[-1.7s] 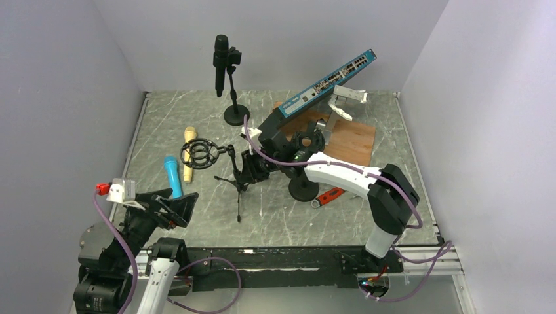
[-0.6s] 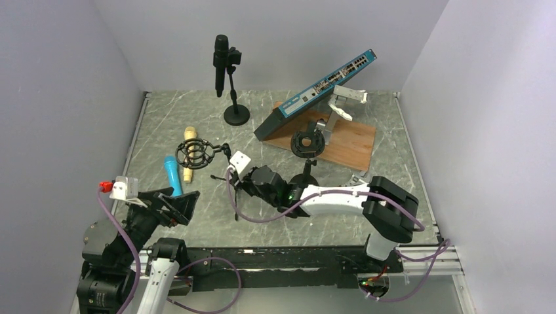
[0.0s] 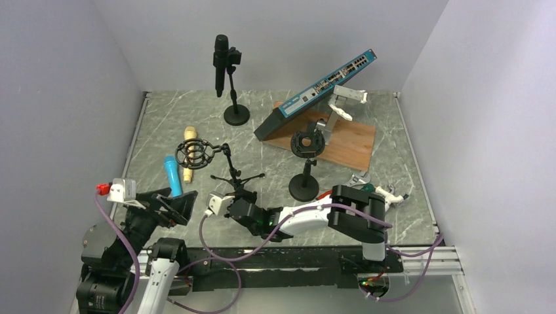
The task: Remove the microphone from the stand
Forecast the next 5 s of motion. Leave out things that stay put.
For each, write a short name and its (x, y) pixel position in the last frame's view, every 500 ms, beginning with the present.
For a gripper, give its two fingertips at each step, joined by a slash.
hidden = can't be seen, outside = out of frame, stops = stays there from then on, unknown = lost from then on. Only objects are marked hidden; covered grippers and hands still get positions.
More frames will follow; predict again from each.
robot's left gripper: (170, 188)/(195, 190) (170, 189)/(194, 192) (170, 189)/(195, 192) (170, 189)/(195, 192) (170, 189)/(195, 192) (170, 189)/(195, 192) (170, 189)/(195, 192) (170, 189)/(195, 192) (170, 189)/(194, 191) (170, 188)/(195, 191) (185, 184)/(207, 186)
robot's right gripper: (238, 187)/(238, 187) (233, 195)/(242, 178) (236, 191)/(247, 178) (235, 177)/(244, 171) (234, 176)/(238, 173) (234, 175)/(237, 173) (234, 175)/(237, 171) (234, 175)/(237, 171) (237, 175)/(239, 171) (241, 189)/(249, 173) (250, 187)/(268, 169)

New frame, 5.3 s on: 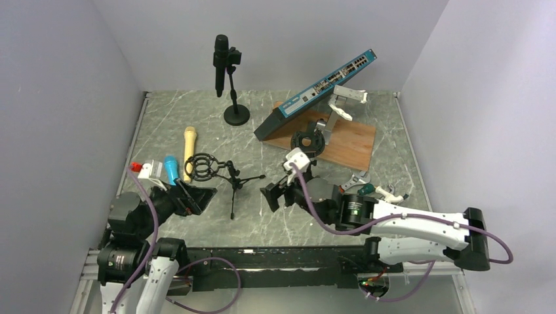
black tripod stand with shock mount: (220, 174) (220, 174) (220, 174) (220, 174) (224, 167) (202, 163) (181, 162) (185, 160) stops
cream yellow microphone: (189, 154) (189, 154) (189, 154) (189, 154) (189, 154) (186, 153) (174, 152) (169, 152) (177, 152) stops
blue microphone: (175, 184) (175, 184) (175, 184) (175, 184) (175, 184) (173, 185) (162, 190) (154, 192) (152, 194) (132, 201) (125, 204)
robot's left gripper: (196, 187)/(215, 188) (212, 190)/(226, 191) (237, 203)/(254, 208) (249, 197)/(271, 200) (244, 190)/(265, 189) (221, 185)/(244, 182) (204, 187)/(227, 181) (216, 169)/(239, 168) (208, 109)/(233, 110) (202, 50)/(222, 54) (208, 32)/(226, 38)
robot's right gripper: (262, 187)/(284, 169) (286, 174)/(311, 163) (293, 171)/(318, 161) (308, 171)/(333, 163) (310, 174)/(336, 166) (304, 176)/(330, 167) (301, 177)/(327, 168) (301, 177)/(327, 167) (301, 176)/(327, 166) (298, 171)/(324, 160) (300, 167)/(326, 156)

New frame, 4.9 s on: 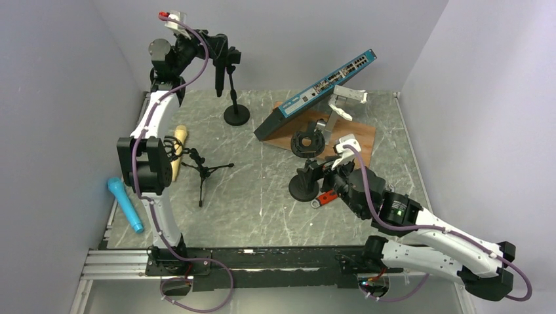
black microphone: (221, 65) (222, 67) (239, 84) (245, 121) (244, 145) (236, 165) (235, 171) (234, 180) (233, 186) stops
black round-base stand with clip: (235, 94) (235, 95) (246, 109) (252, 146) (256, 161) (254, 176) (253, 188) (252, 197) (245, 205) stops
robot's left gripper: (208, 31)/(225, 37) (225, 44)/(236, 48) (236, 62)/(249, 65) (242, 96)/(257, 97) (243, 127)/(257, 130) (232, 146)/(245, 151) (234, 147)/(247, 153) (238, 160)/(248, 172) (242, 169)/(249, 184) (244, 168)/(251, 181) (245, 167)/(252, 181)
robot's right gripper: (299, 168)/(325, 157) (302, 167)/(328, 155) (304, 168)/(330, 156) (302, 172)/(327, 161) (292, 174)/(317, 161) (258, 180)/(278, 166) (250, 178)/(268, 167) (255, 185)/(266, 161) (258, 197)/(254, 168) (254, 193)/(249, 166) (251, 193)/(248, 169)

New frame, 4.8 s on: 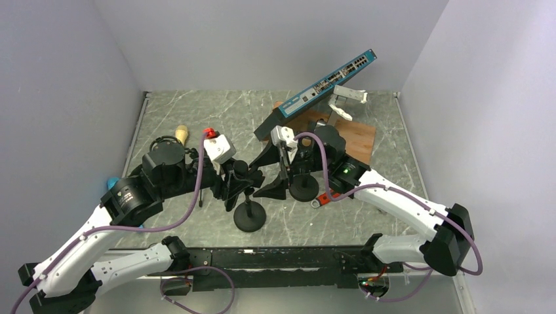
black microphone: (235, 185) (236, 185) (236, 185) (236, 184) (236, 180) (231, 162) (147, 141) (155, 165) (201, 183) (224, 192) (229, 198)
robot's left gripper: (245, 167)/(252, 181) (245, 166)/(253, 180) (245, 166)/(253, 180) (246, 165)/(254, 178) (245, 163)/(253, 176) (240, 143)/(248, 158) (148, 100)/(163, 117) (159, 144)/(176, 149) (200, 158)/(214, 159) (228, 168)/(240, 169) (229, 172)/(243, 173)

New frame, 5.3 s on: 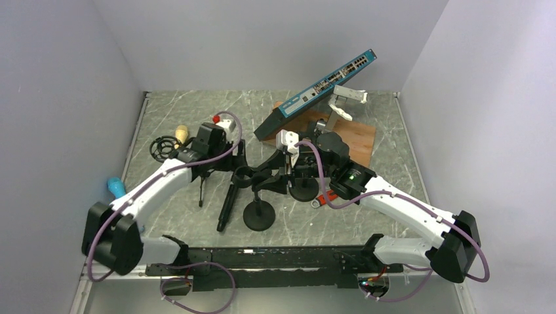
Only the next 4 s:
robot's left gripper: (225, 164)/(246, 166) (214, 159)/(235, 166) (235, 166)/(246, 174) (242, 172)/(249, 175) (245, 181)/(251, 183) (244, 185)/(251, 186) (228, 173)/(245, 178) (190, 160)/(211, 171) (160, 166)/(182, 175)
robot's right gripper: (257, 184)/(258, 169) (255, 184)/(256, 169) (254, 183)/(255, 168) (253, 182)/(254, 167) (256, 189)/(258, 176) (257, 194)/(264, 174) (272, 182)/(286, 159) (315, 154)/(340, 140) (354, 147)/(381, 142)

